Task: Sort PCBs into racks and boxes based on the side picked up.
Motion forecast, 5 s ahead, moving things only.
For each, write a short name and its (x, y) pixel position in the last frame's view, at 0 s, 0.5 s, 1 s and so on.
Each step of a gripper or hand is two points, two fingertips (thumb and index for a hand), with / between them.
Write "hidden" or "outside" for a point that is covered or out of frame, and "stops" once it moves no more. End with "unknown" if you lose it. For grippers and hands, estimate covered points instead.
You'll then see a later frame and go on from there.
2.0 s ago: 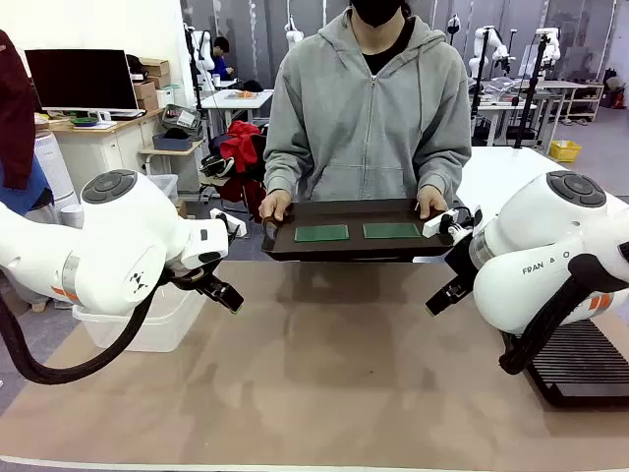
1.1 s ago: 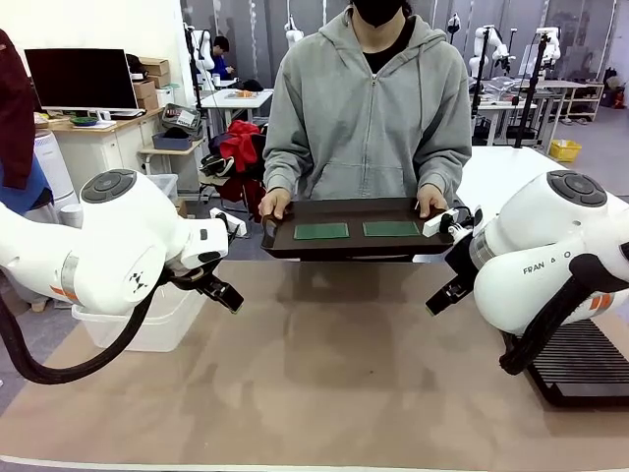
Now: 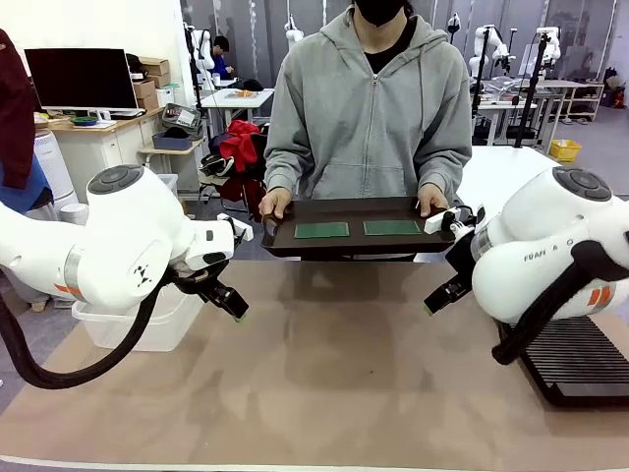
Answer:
robot's left gripper: (240, 318)/(210, 298) (241, 304)/(218, 287) (225, 256)/(208, 238) (199, 238)/(184, 213) (198, 235)/(182, 210) (196, 225)/(181, 199) (191, 200)/(177, 173) (189, 184)/(174, 156) (189, 177)/(173, 150) stops
robot's right gripper: (460, 292)/(429, 311) (463, 289)/(436, 302) (498, 248)/(476, 262) (527, 213)/(505, 227) (530, 211)/(506, 225) (535, 199)/(511, 212) (542, 175)/(518, 187) (548, 160)/(523, 172) (550, 155)/(525, 166) (554, 150)/(528, 162) (554, 150)/(528, 162)

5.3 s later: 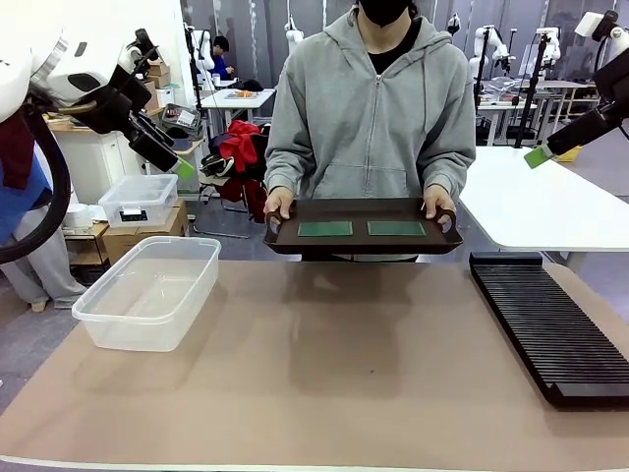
green circuit board: (396, 228) (396, 223) (403, 157) (464, 164) (446, 169) (458, 171) (462, 177) (466, 183) (469, 186) (472, 186) (474, 185)
green circuit board: (325, 229) (327, 225) (316, 223) (299, 222) (286, 222) (292, 222) (301, 224) (311, 226) stops
dark brown tray: (363, 227) (364, 223) (352, 221) (332, 220) (319, 219) (326, 218) (336, 222) (345, 225) stops
hand on the left: (285, 217)/(274, 225) (286, 214)/(276, 220) (278, 212)/(268, 217) (263, 210)/(252, 215) (251, 209)/(240, 213) (257, 211)/(246, 216) (266, 212)/(254, 217) (275, 212)/(263, 218) stops
hand on the right: (429, 216)/(442, 221) (408, 212)/(425, 224) (406, 159)/(408, 166) (458, 159)/(454, 171) (441, 162)/(447, 173) (452, 164)/(459, 175) (455, 170)/(463, 179) (459, 175)/(466, 183) (461, 178)/(468, 185) (463, 177)/(471, 185) (466, 176)/(473, 185)
robot's right gripper: (554, 150)/(528, 162) (554, 150)/(528, 162) (554, 150)/(528, 162) (554, 150)/(528, 162) (554, 150)/(528, 162) (554, 150)/(528, 162) (554, 150)/(528, 162) (553, 159)/(526, 162) (547, 181)/(525, 157) (537, 202)/(519, 166) (537, 199)/(519, 164)

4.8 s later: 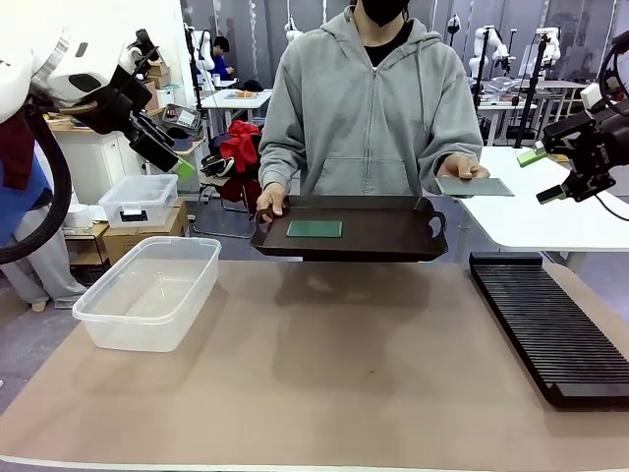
green circuit board: (314, 228) (312, 228) (312, 229) (311, 230) (309, 231) (307, 232) (307, 233) (306, 233) stops
dark brown tray: (349, 227) (347, 227) (346, 228) (344, 230) (343, 232) (341, 233) stops
hand on the left: (278, 214)/(266, 219) (276, 213)/(265, 219) (276, 214)/(264, 219) (276, 215)/(264, 220) (275, 215)/(263, 220) (273, 215)/(262, 220) (273, 215)/(261, 220) (273, 215)/(261, 220) (272, 215)/(260, 220) (266, 216)/(255, 221) (263, 217)/(253, 222)
hand on the right: (466, 177)/(473, 185) (466, 177)/(473, 185) (466, 179)/(473, 187) (466, 181)/(474, 188) (467, 180)/(473, 187) (466, 177)/(472, 186) (467, 177)/(473, 187) (467, 177)/(473, 186) (471, 168)/(474, 190) (458, 171)/(457, 215) (427, 210)/(428, 234)
robot's right gripper: (537, 199)/(519, 164) (526, 200)/(513, 160) (511, 196)/(506, 154) (496, 196)/(494, 157) (487, 192)/(487, 163) (487, 182)/(487, 175) stops

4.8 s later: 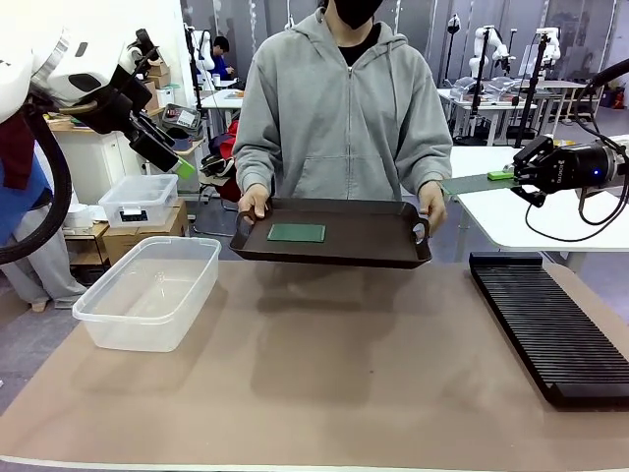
green circuit board: (478, 183) (478, 183) (483, 183) (506, 180) (515, 174) (512, 176) (527, 177) (543, 193) (543, 216) (539, 236) (538, 237)
green circuit board: (297, 233) (308, 231) (316, 227) stops
dark brown tray: (331, 232) (344, 230) (352, 228) stops
hand on the left: (259, 216)/(249, 221) (269, 216)/(258, 222) (275, 212)/(265, 218) stops
hand on the right: (424, 210)/(426, 236) (431, 212)/(431, 231) (431, 217)/(437, 232) (432, 212)/(438, 227) stops
robot's right gripper: (490, 179)/(490, 178) (490, 179)/(490, 178) (491, 179)/(491, 178) (523, 172)/(523, 171) (530, 165)/(530, 165) (528, 167)/(528, 167) (535, 167)/(535, 167) (567, 180)/(567, 180) (554, 209)/(555, 210) (547, 222)/(548, 223) (549, 226)/(550, 226)

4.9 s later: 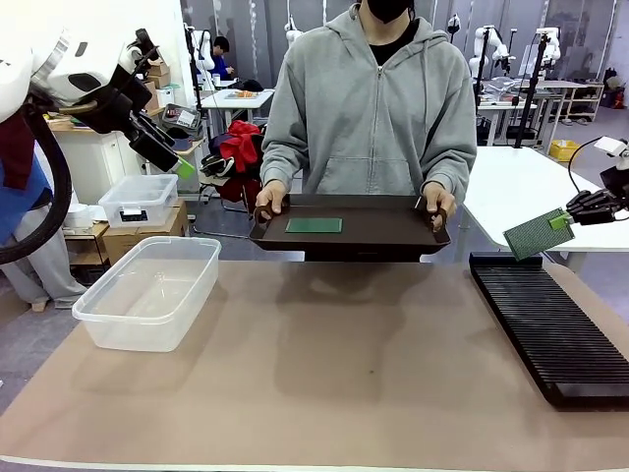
green circuit board: (539, 235) (534, 246) (530, 257) (527, 265) (524, 271) (523, 276) (523, 278) stops
robot's right gripper: (550, 225)/(551, 225) (544, 235)/(545, 235) (539, 247)/(540, 248) (535, 259)/(535, 260) (536, 263)/(536, 263) (533, 269)/(534, 270) (533, 271)/(534, 272) (534, 275)/(544, 282) (534, 266)/(557, 283) (540, 258)/(563, 276) (543, 256)/(566, 275)

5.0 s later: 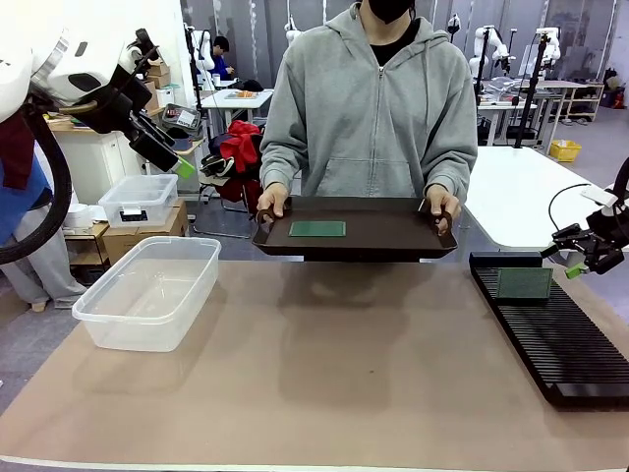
robot's right gripper: (543, 256)/(566, 275) (543, 257)/(566, 275) (550, 228)/(574, 247) (549, 193)/(564, 206) (527, 182)/(530, 193) (536, 183)/(538, 193) (554, 172)/(557, 185) (559, 158)/(556, 172) (562, 156)/(557, 171) (564, 154)/(559, 169) (570, 146)/(565, 162)

